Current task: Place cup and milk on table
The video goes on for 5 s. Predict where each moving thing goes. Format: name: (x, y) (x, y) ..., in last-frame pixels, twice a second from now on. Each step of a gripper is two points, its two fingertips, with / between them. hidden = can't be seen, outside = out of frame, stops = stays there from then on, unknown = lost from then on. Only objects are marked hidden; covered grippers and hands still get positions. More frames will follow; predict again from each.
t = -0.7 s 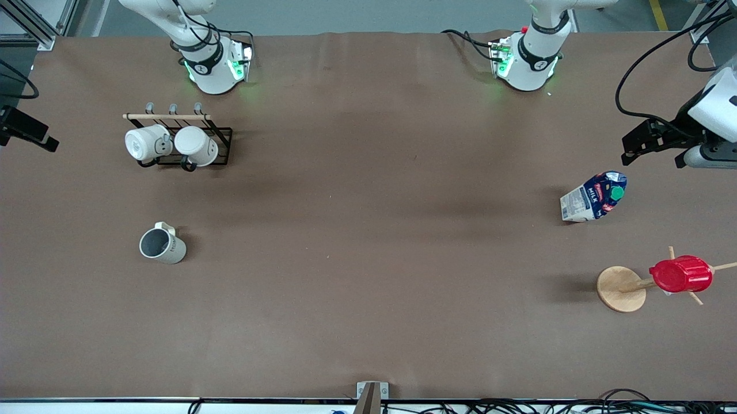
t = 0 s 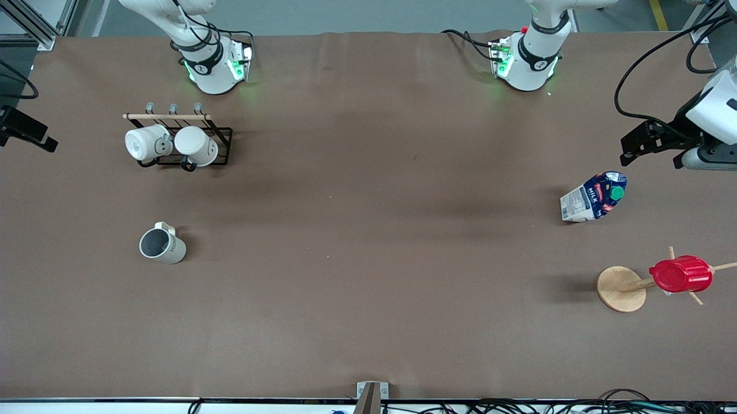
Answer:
grey mug: (162, 244) (162, 244) (162, 244) (162, 244) (162, 244) (162, 244) (169, 245) (197, 248) (301, 229) (326, 229) (348, 229)
blue and white milk carton: (593, 197) (593, 197) (593, 197) (593, 197) (593, 197) (592, 197) (589, 198) (585, 196) (570, 200) (530, 203) (488, 206)
robot's left gripper: (624, 164)/(674, 166) (626, 185)/(671, 184) (613, 198)/(652, 196) (602, 203)/(637, 200) (593, 204)/(626, 201) (602, 204)/(620, 203) (612, 203)/(621, 202) (610, 198)/(618, 198) (593, 205)/(601, 205) (553, 203)/(560, 205) (499, 211)/(507, 212)
robot's right gripper: (9, 142)/(54, 147) (10, 141)/(55, 147) (29, 164)/(71, 169) (108, 234)/(142, 235) (128, 250)/(160, 247) (134, 248)/(162, 244) (147, 247)/(152, 247) (182, 248)/(183, 249) (292, 227)/(293, 227) (331, 225)/(333, 226) (326, 226)/(346, 231)

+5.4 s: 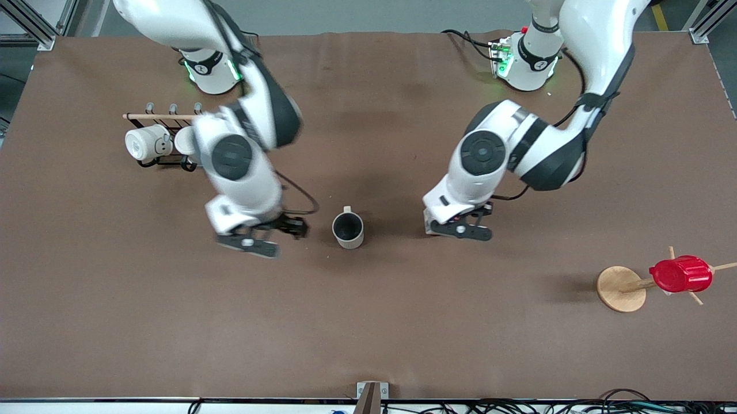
blue and white milk carton: (444, 215) hidden (395, 206) hidden hidden hidden (388, 220) stops
robot's left gripper: (453, 215)/(460, 216) (409, 214)/(416, 216) (394, 215)/(400, 217) (392, 222)/(399, 224) (390, 227)/(396, 229) (380, 230)/(402, 235) (395, 208)/(436, 214) (451, 210)/(494, 215) (544, 191)/(586, 194) (600, 166)/(648, 171) (603, 169)/(652, 172)
robot's right gripper: (261, 226)/(296, 235) (74, 200)/(117, 207) outside/(41, 165) (14, 165)/(62, 170) (20, 165)/(66, 170) stops

